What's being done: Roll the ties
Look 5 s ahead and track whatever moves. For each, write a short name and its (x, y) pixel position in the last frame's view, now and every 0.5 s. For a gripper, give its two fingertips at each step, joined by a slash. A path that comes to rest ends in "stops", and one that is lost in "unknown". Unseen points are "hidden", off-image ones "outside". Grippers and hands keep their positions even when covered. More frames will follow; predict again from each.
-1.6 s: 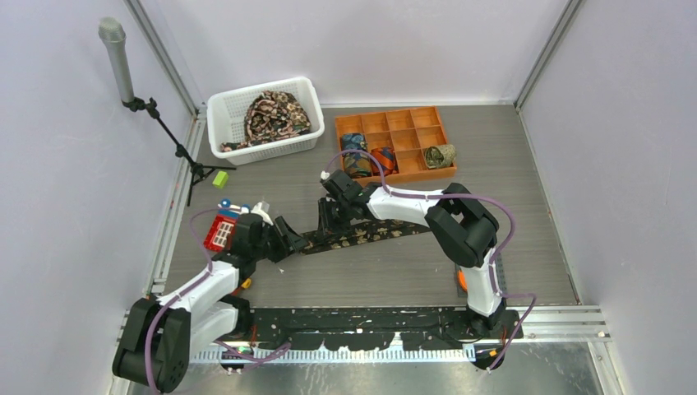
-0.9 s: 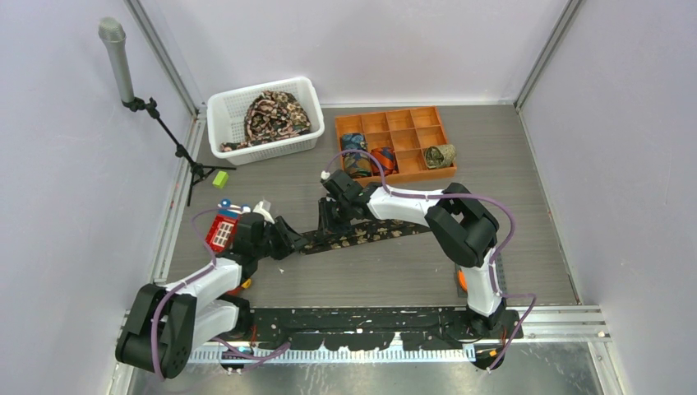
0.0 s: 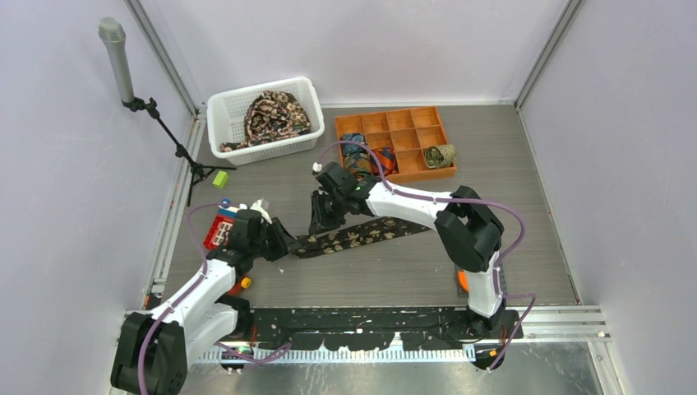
robot's right gripper: (311, 233)/(315, 232) (310, 241)/(313, 240) (308, 241)/(313, 241) (308, 243)/(312, 243) (304, 244)/(308, 244) (298, 245)/(301, 245) (297, 246)/(300, 246) (300, 246)/(303, 246) (311, 241)/(315, 241) (324, 239)/(327, 239) (325, 239)/(327, 239)

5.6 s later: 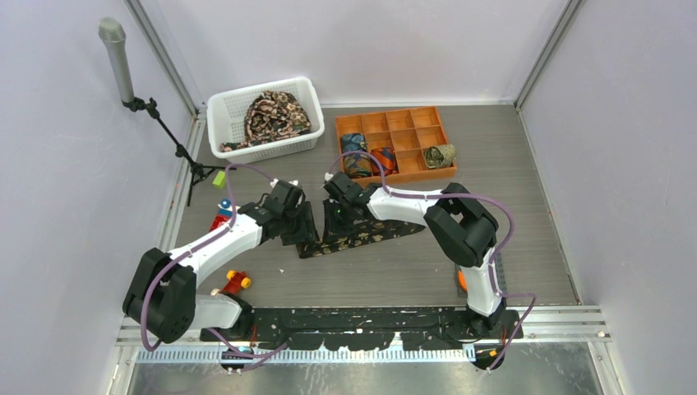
robot's left gripper: (304, 241)/(318, 238) (310, 240)/(324, 237) (312, 238)/(325, 235) (314, 240)/(322, 238) (315, 240)/(321, 238) (311, 237)/(323, 235) (293, 239)/(315, 235) (293, 252)/(311, 245) (297, 254)/(311, 243) (301, 251)/(313, 239) (306, 247)/(315, 237)

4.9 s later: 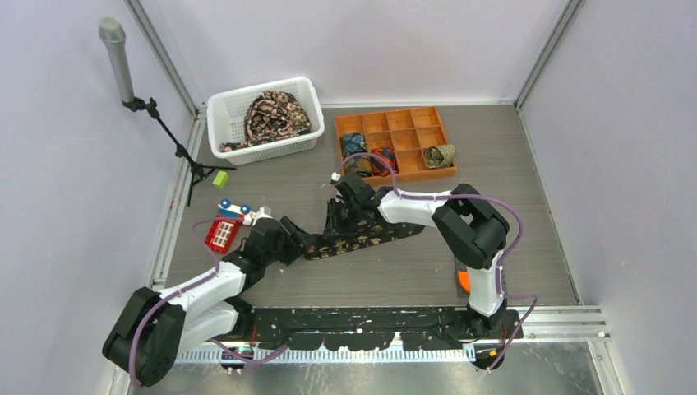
dark floral tie: (363, 237) (363, 237) (361, 240) (355, 244) (349, 246) (345, 249) (341, 253) (343, 254) (346, 256) (350, 258) (355, 262)
robot's left gripper: (305, 248)/(315, 238) (309, 245)/(314, 240) (305, 246)/(311, 242) (293, 247)/(299, 243) (287, 245)/(294, 242) (284, 244)/(292, 241) (287, 240)/(295, 239) (289, 242)/(298, 241) (294, 241)/(302, 241) (303, 241)/(311, 242) (309, 241)/(320, 244)
robot's right gripper: (324, 240)/(328, 240) (324, 240)/(328, 240) (326, 241)/(335, 241) (324, 241)/(331, 241) (309, 246)/(312, 246) (301, 250)/(303, 250) (297, 249)/(299, 249) (304, 250)/(306, 250) (327, 241)/(328, 241) (350, 228)/(351, 228) (352, 229)/(354, 229)

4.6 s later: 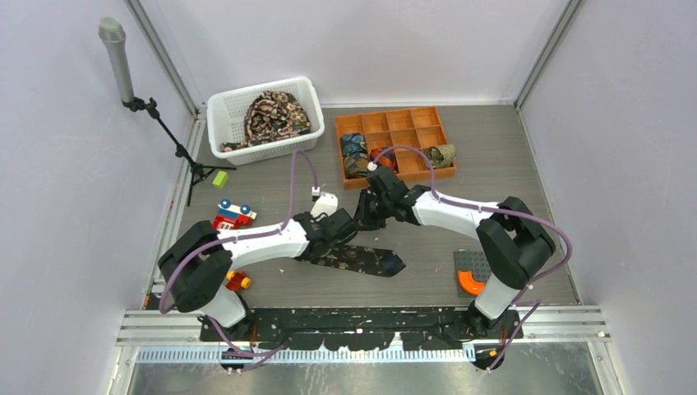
dark floral tie: (352, 259) (356, 263) (356, 262) (356, 262) (355, 261) (355, 261) (355, 261) (357, 262) (360, 263) stops
robot's left gripper: (306, 241)/(314, 242) (310, 241)/(323, 244) (310, 242)/(327, 245) (312, 239)/(331, 243) (304, 232)/(328, 234) (266, 228)/(294, 226) (266, 232)/(293, 231) (268, 234)/(294, 233) (277, 238)/(302, 236) (289, 242)/(312, 240) (299, 247)/(320, 245)
robot's right gripper: (351, 228)/(352, 228) (352, 229)/(354, 229) (352, 229)/(353, 229) (346, 230)/(353, 231) (331, 231)/(348, 233) (307, 237)/(330, 239) (311, 243)/(330, 245) (320, 247)/(333, 249) (326, 250)/(337, 251) (331, 254)/(343, 256) (336, 257)/(346, 258)

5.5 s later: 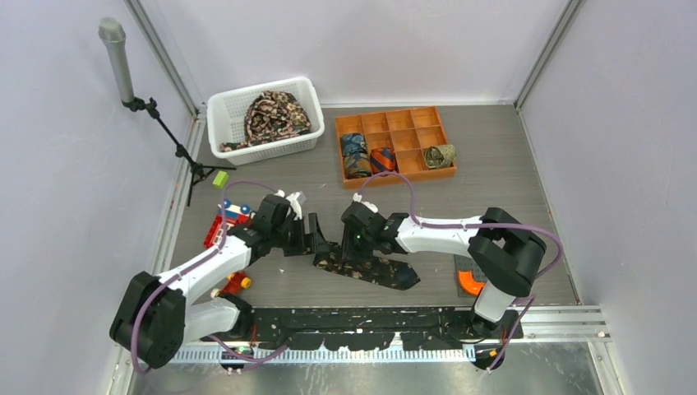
dark floral tie: (366, 266) (367, 267) (363, 265) (351, 259) (338, 255) (331, 253) stops
robot's left gripper: (311, 251)/(330, 249) (322, 256)/(335, 253) (325, 255)/(331, 254) (306, 250)/(314, 249) (294, 246)/(302, 245) (289, 243)/(297, 243) (287, 242)/(296, 242) (288, 240)/(297, 241) (296, 240)/(304, 241) (304, 243)/(316, 245) (307, 244)/(325, 248)
robot's right gripper: (339, 259)/(346, 260) (340, 259)/(346, 260) (339, 258)/(349, 259) (323, 242)/(332, 243) (319, 249)/(323, 249) (305, 250)/(308, 250) (307, 249)/(309, 249) (334, 237)/(337, 237) (353, 231)/(356, 231) stops

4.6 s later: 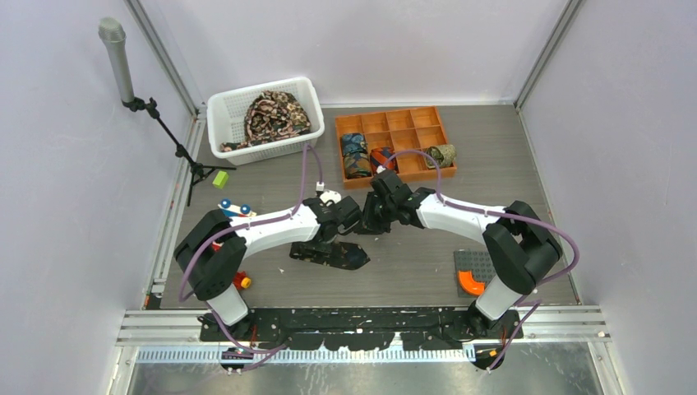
robot's left gripper: (304, 243)/(318, 246) (308, 244)/(327, 248) (310, 242)/(331, 245) (300, 234)/(322, 236) (277, 233)/(306, 231) (279, 242)/(303, 235) (285, 240)/(307, 233) (290, 241)/(311, 235) (299, 243)/(316, 237) (308, 243)/(318, 239) (306, 244)/(315, 241)
robot's right gripper: (356, 230)/(359, 231) (357, 230)/(359, 231) (357, 230)/(359, 231) (342, 234)/(353, 237) (315, 236)/(331, 238) (315, 241)/(327, 243) (320, 244)/(329, 245) (324, 246)/(331, 246) stops

